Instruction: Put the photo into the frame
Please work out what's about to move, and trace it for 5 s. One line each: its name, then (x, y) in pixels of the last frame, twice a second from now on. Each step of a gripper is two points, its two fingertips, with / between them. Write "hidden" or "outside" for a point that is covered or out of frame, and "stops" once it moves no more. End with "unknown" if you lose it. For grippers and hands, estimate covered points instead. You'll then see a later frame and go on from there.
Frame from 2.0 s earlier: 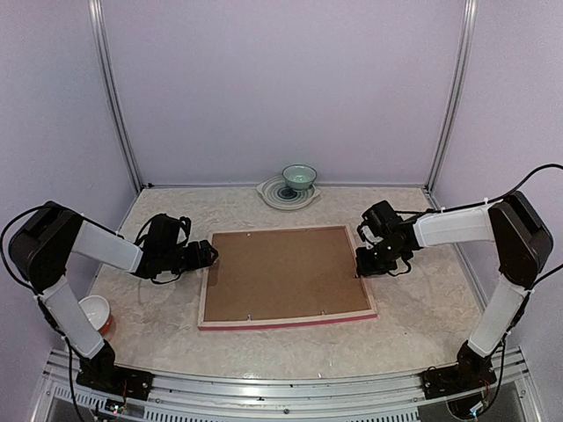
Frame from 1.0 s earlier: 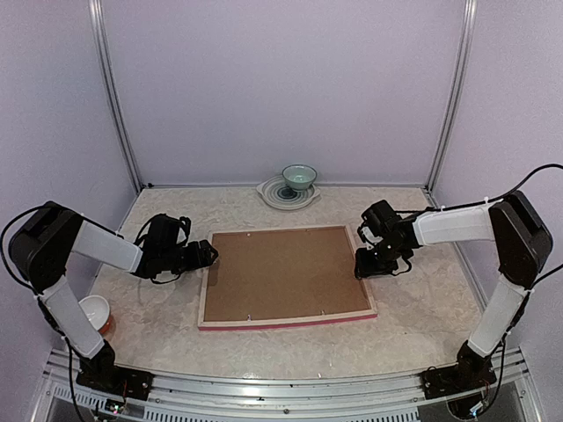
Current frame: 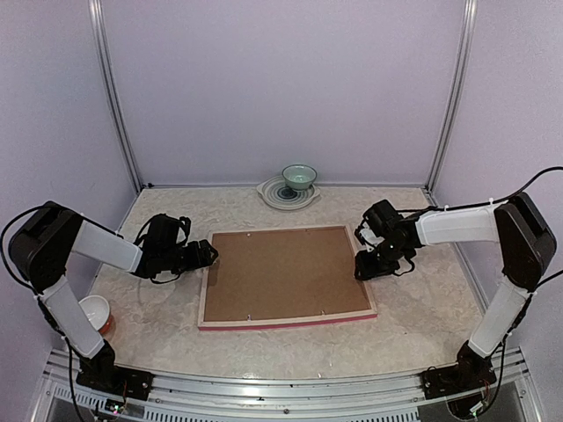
robot's left gripper: (195, 261)/(216, 254) (195, 261)/(217, 254) (195, 261)/(217, 254) (195, 261)/(217, 254) (195, 261)/(217, 254) (195, 261)/(217, 253) (195, 261)/(217, 254) (195, 261)/(217, 254) (195, 261)/(217, 253) (185, 261)/(209, 252) (213, 243)/(240, 247)
robot's right gripper: (356, 277)/(369, 274) (356, 279)/(366, 276) (360, 276)/(368, 274) (355, 278)/(366, 275) (353, 276)/(364, 274) (355, 271)/(366, 270) (355, 273)/(364, 272) (357, 273)/(364, 272) (352, 273)/(366, 272) (349, 261)/(376, 261) (357, 262)/(383, 263)

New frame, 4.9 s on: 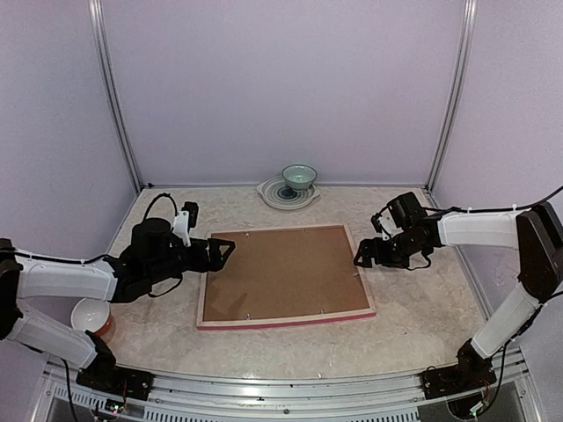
robot's left gripper: (206, 243)/(233, 244) (252, 250)/(276, 276) (283, 279)/(295, 316) (298, 299)/(301, 331) (296, 314)/(297, 329) (297, 315)/(298, 324) (299, 313)/(300, 322) (299, 309)/(301, 324) (297, 304)/(299, 319) (300, 309)/(301, 317) (301, 310)/(301, 314)
robot's right gripper: (355, 262)/(382, 263) (363, 263)/(389, 266) (365, 267)/(390, 270) (365, 267)/(390, 270) (366, 266)/(390, 268) (365, 262)/(390, 265) stops

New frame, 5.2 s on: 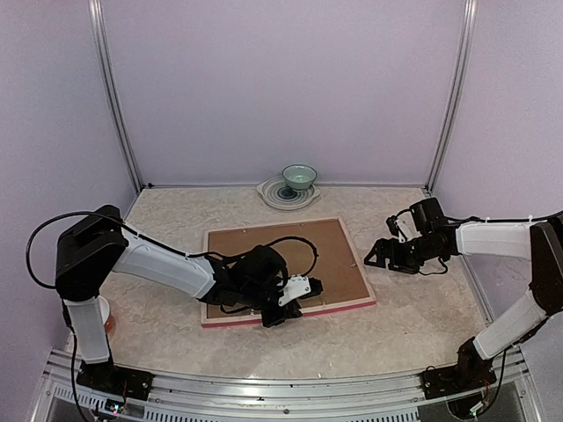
pink picture frame with sunset photo: (279, 264) (273, 263) (271, 263) (271, 264) (271, 261) (270, 259) (272, 256) stops
robot's left gripper: (298, 310)/(299, 314) (292, 306)/(294, 311) (294, 303)/(296, 308) (292, 307)/(293, 312) (293, 302)/(295, 312) (290, 281)/(302, 319) (287, 285)/(298, 319) (283, 289)/(289, 308) (282, 287)/(286, 299) (282, 287)/(284, 295) (281, 285)/(284, 293)
robot's right gripper: (366, 261)/(389, 267) (359, 268)/(379, 277) (352, 274)/(365, 286) (353, 278)/(358, 290) (355, 278)/(357, 285) (356, 277)/(357, 281) (359, 271)/(360, 276) (358, 270)/(359, 275) (358, 268)/(358, 273) (358, 264)/(358, 272) (356, 252)/(357, 273)

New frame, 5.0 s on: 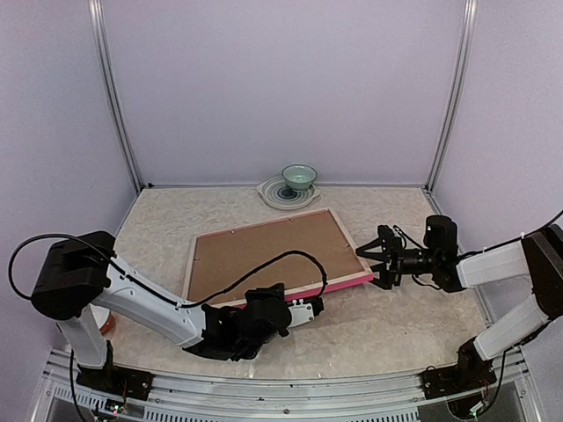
pink picture frame with sunset photo: (268, 256) (265, 239) (256, 217) (239, 190) (233, 179) (229, 178) (240, 190) (261, 208) (278, 232) (286, 264) (287, 272)
robot's left gripper: (281, 285)/(284, 294) (277, 268)/(281, 276) (263, 237)/(270, 245) (237, 184)/(246, 189) (216, 163)/(225, 166) (201, 156)/(209, 156) (200, 159)/(205, 157) (221, 173)/(224, 170) (237, 200)/(240, 197) (243, 232)/(245, 228) (243, 243)/(245, 239)
robot's right gripper: (356, 253)/(357, 274) (368, 226)/(370, 247) (384, 213)/(389, 230) (381, 223)/(387, 240) (380, 224)/(386, 242) (379, 224)/(384, 242) (378, 225)/(384, 243) (377, 230)/(385, 247) (380, 232)/(389, 249) (382, 232)/(392, 249) (383, 235)/(394, 252)

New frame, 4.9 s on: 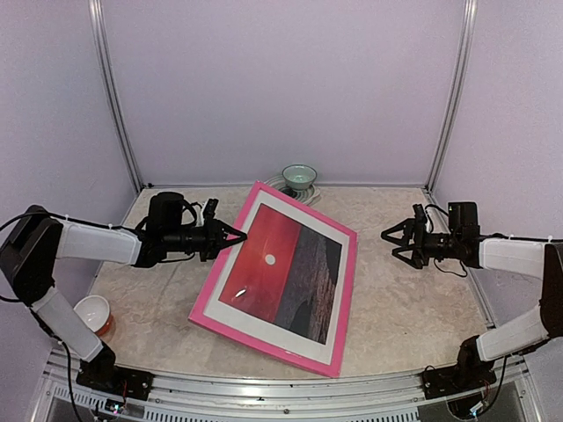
pink picture frame with sunset photo: (287, 272) (287, 274) (291, 277) (301, 282) stops
robot's left gripper: (243, 242)/(246, 237) (243, 246)/(245, 242) (246, 250)/(248, 246) (256, 271)/(262, 262) (254, 273)/(268, 257) (240, 268)/(261, 255) (228, 260)/(254, 251) (218, 300)/(249, 295) (214, 346)/(245, 347) (222, 358)/(252, 358) (216, 341)/(247, 336)
robot's right gripper: (383, 234)/(393, 252) (384, 235)/(395, 253) (381, 235)/(392, 253) (381, 231)/(393, 249) (380, 229)/(393, 247) (380, 228)/(392, 246) (379, 219)/(392, 237) (371, 201)/(385, 217) (364, 202)/(378, 217) (357, 204)/(369, 218) (350, 213)/(361, 224)

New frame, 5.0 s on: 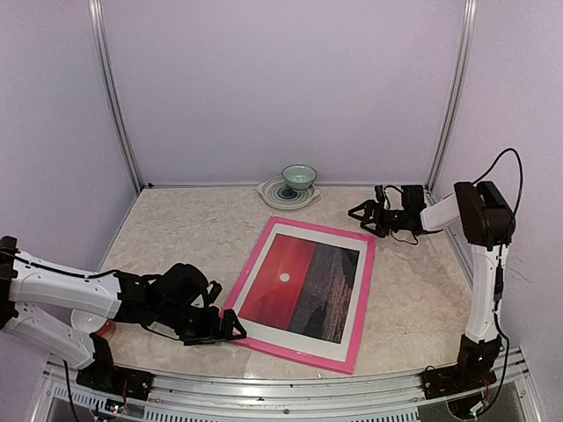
pink picture frame with sunset photo: (303, 283) (298, 285) (290, 283) (287, 280) (285, 278) (290, 269) (293, 261) stops
robot's left gripper: (215, 339)/(245, 335) (209, 330)/(239, 323) (202, 315)/(232, 306) (195, 308)/(224, 298) (198, 286)/(227, 276) (208, 263)/(236, 251) (217, 244)/(242, 232) (219, 238)/(244, 226) (218, 237)/(242, 223) (190, 211)/(216, 196) (137, 198)/(168, 187)
robot's right gripper: (349, 214)/(361, 226) (352, 227)/(366, 239) (345, 240)/(361, 250) (346, 254)/(363, 262) (348, 260)/(367, 268) (351, 261)/(371, 269) (351, 262)/(371, 270) (351, 263)/(371, 270) (350, 264)/(371, 271) (368, 248)/(394, 251) (403, 197)/(434, 194)

